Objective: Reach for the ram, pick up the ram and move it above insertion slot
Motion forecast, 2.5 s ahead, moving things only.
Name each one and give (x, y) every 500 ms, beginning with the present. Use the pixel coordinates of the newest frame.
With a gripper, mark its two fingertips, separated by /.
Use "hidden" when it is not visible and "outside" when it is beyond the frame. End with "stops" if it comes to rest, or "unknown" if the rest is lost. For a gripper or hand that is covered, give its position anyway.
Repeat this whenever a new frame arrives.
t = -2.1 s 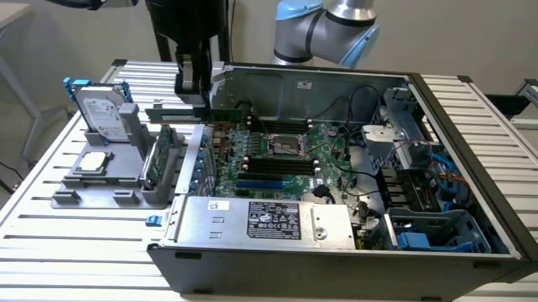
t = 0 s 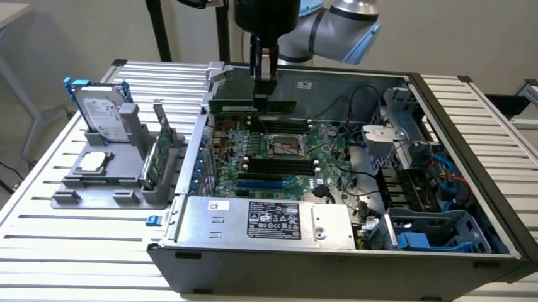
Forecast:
green RAM module: (251, 107) (260, 103) (267, 101) (273, 102) (276, 101) (278, 101)
gripper: (264, 106)/(264, 108) (272, 102)/(272, 104) (278, 99)/(278, 100) (284, 100)/(284, 101) (287, 102)/(288, 103) (289, 99)/(289, 100)

